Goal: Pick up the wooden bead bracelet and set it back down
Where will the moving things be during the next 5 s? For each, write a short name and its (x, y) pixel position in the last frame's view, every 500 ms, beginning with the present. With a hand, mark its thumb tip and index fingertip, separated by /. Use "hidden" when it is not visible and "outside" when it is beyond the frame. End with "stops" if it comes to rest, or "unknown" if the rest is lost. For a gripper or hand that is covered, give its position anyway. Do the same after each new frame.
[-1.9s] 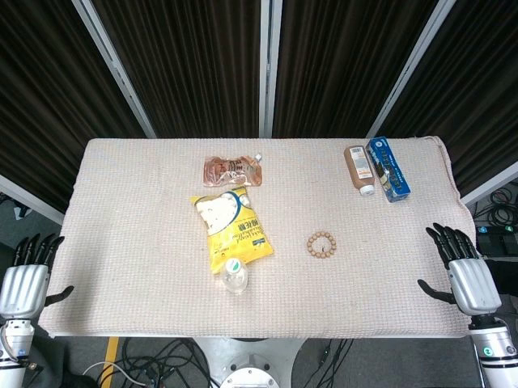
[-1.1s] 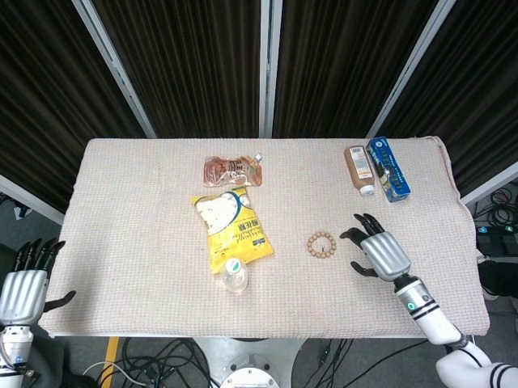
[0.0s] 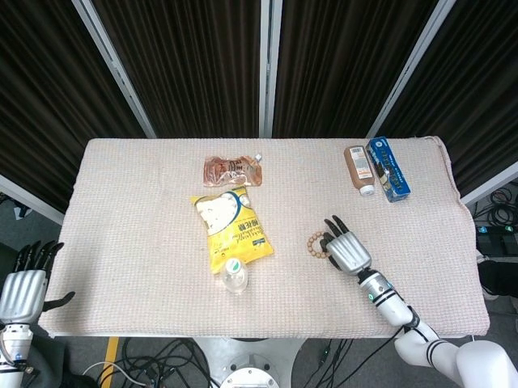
wooden bead bracelet: (321, 245) (322, 247) (322, 246) (328, 239) (324, 240) (313, 243) (301, 247) (298, 248) (296, 251) (294, 255) (299, 251)
right robot hand: (329, 256)/(323, 248) (328, 256)/(324, 251) (332, 252)/(325, 249) (330, 253)/(322, 252) (330, 254)/(319, 261) (321, 255)/(312, 267) (312, 253)/(302, 269) (310, 253)/(299, 271) (308, 255)/(298, 272) (306, 259)/(296, 275) (306, 268)/(297, 270)

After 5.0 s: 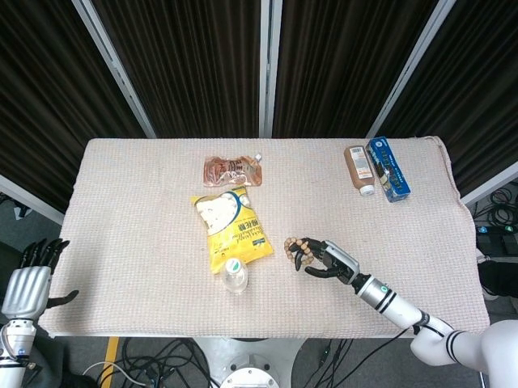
wooden bead bracelet: (299, 251) (295, 255) (292, 258) (294, 259) (295, 255) (295, 255) (298, 258) (301, 261) (301, 259) (302, 249) (318, 233)
right robot hand: (306, 268)/(297, 270) (299, 262)/(293, 272) (303, 260)/(294, 275) (310, 258)/(295, 276) (310, 256)/(295, 273) (308, 257)/(296, 274) (309, 258)/(298, 273) (314, 258)/(300, 274) (317, 258)/(303, 274) (317, 255)/(305, 268) (325, 244)/(316, 252)

